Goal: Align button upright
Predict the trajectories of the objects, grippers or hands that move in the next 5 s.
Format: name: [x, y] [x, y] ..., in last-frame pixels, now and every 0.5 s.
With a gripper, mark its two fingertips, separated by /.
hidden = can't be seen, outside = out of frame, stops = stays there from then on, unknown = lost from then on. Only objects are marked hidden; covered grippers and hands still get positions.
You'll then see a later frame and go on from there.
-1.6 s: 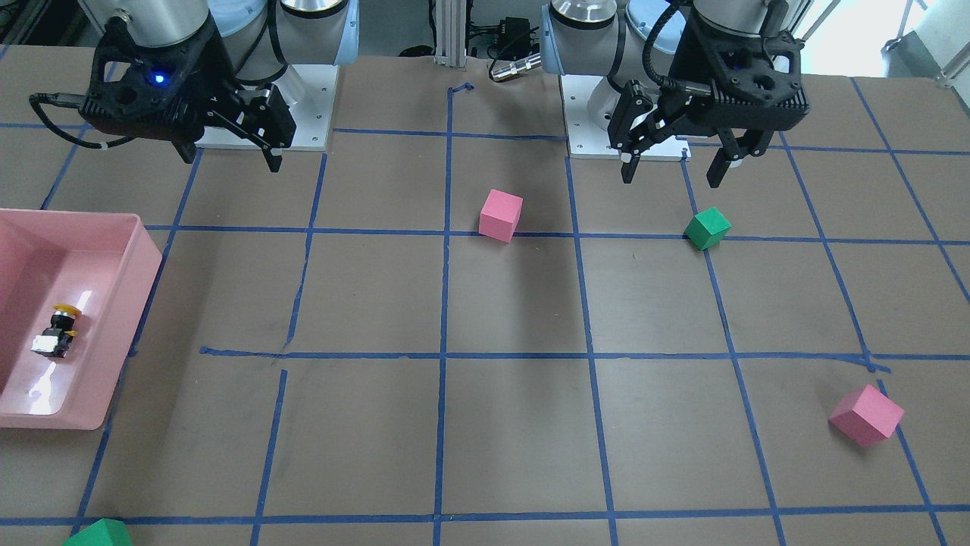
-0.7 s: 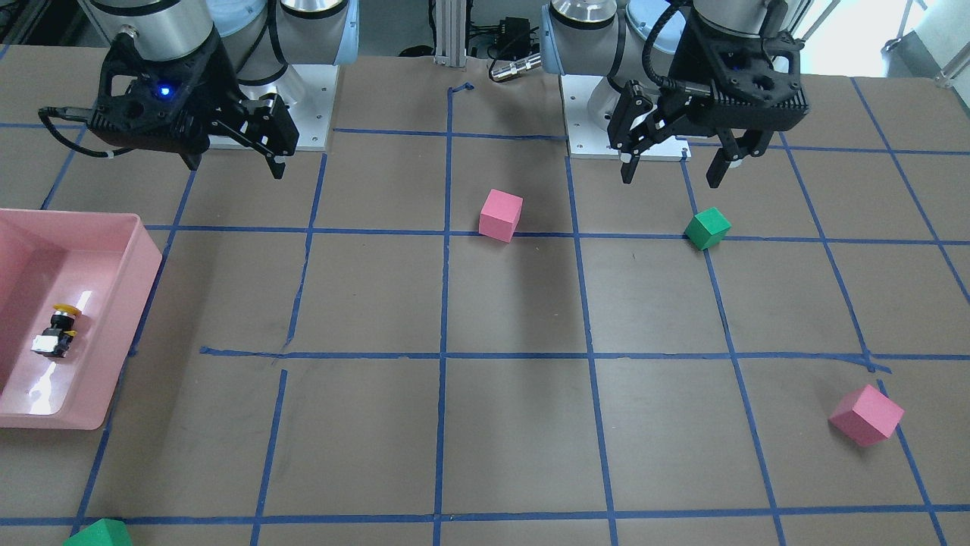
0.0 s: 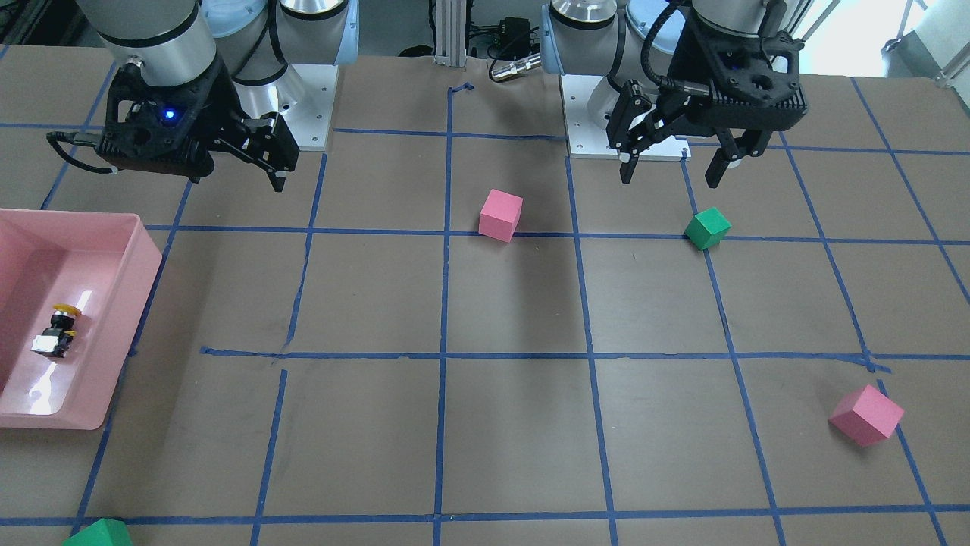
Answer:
robot's right gripper: [278, 185]/[203, 177] [277, 191]/[202, 182] [214, 204]/[137, 196] [89, 211]/[7, 216] [29, 256]/outside [50, 282]/outside [73, 304]/[9, 315] [81, 324]/[19, 335] [71, 327]/[38, 333] [56, 317]/[30, 321] [9, 285]/outside

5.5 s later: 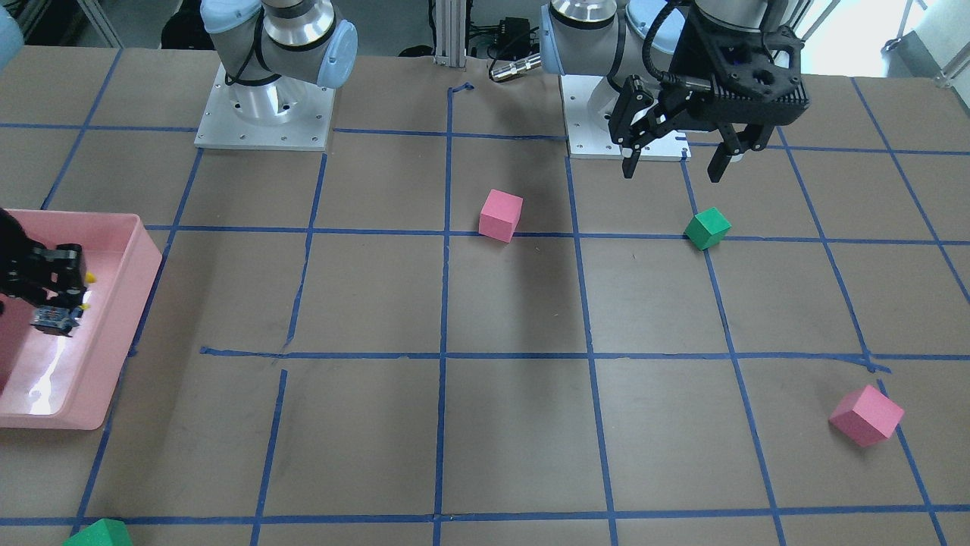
yellow-capped push button: [62, 306] hidden hidden hidden hidden hidden hidden [464, 396] stops
robot's left gripper: [708, 178]/[629, 175] [708, 175]/[630, 172] [708, 175]/[630, 172] [708, 175]/[630, 172] [708, 175]/[630, 173] [704, 176]/[626, 172] [687, 166]/[614, 164] [663, 180]/[595, 182] [614, 229]/[550, 233] [570, 274]/[509, 277] [530, 305]/[472, 305]
robot's right gripper: [79, 298]/[47, 301] [303, 351]/[274, 353] [442, 367]/[417, 373] [467, 376]/[445, 385] [474, 383]/[452, 392] [476, 386]/[453, 395] [485, 367]/[430, 389] [391, 323]/[326, 340] [301, 225]/[226, 239] [292, 176]/[214, 189] [287, 168]/[207, 180]

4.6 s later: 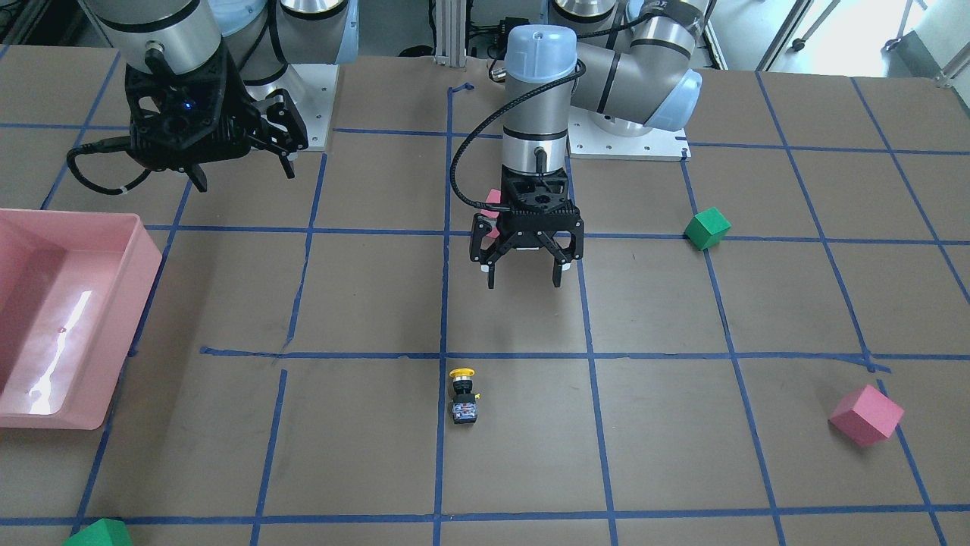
robot's left gripper: [555, 284]/[495, 286] [524, 314]/[467, 314] [511, 344]/[455, 344] [492, 340]/[439, 342] [476, 351]/[423, 352] [476, 364]/[423, 365] [490, 374]/[437, 376] [490, 379]/[441, 381] [484, 381]/[440, 382] [481, 382]/[441, 383] [474, 385]/[449, 385]
robot's right gripper: [289, 174]/[210, 186] [287, 168]/[207, 180] [285, 167]/[205, 173] [284, 165]/[205, 165] [276, 164]/[196, 160] [275, 160]/[196, 156] [275, 159]/[196, 155] [265, 161]/[185, 154] stops

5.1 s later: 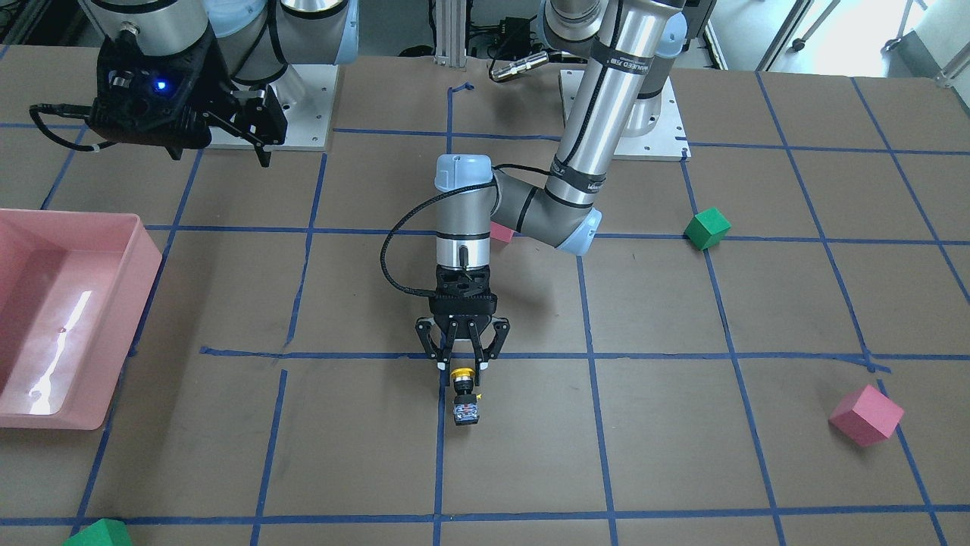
yellow-capped push button: [465, 396] [473, 382] [480, 367] [466, 348] [439, 328] [442, 332] [445, 336] [448, 339] stops
robot's left gripper: [476, 386]/[451, 386] [502, 385]/[475, 385] [497, 354]/[470, 358] [469, 321]/[449, 335] [432, 308]/[421, 330] [440, 318]/[432, 342] [446, 320]/[438, 344] [445, 324]/[437, 347] [446, 327]/[438, 350] [458, 326]/[443, 366] [456, 310]/[437, 362]

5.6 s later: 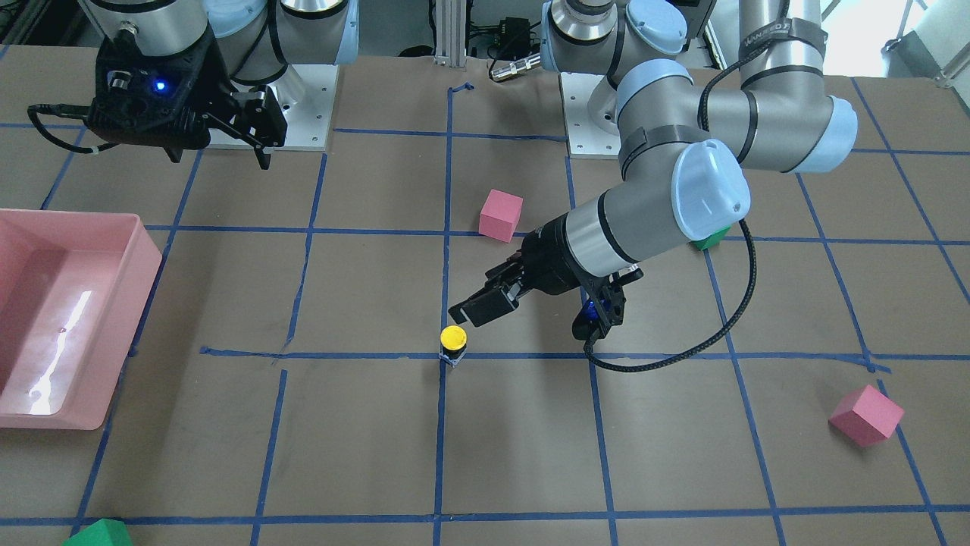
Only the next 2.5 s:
robot's left gripper: [486, 281]/[453, 317] [589, 299]/[530, 303] [670, 265]/[601, 265] [669, 215]/[592, 215] [656, 191]/[577, 189] [674, 195]/[595, 197]

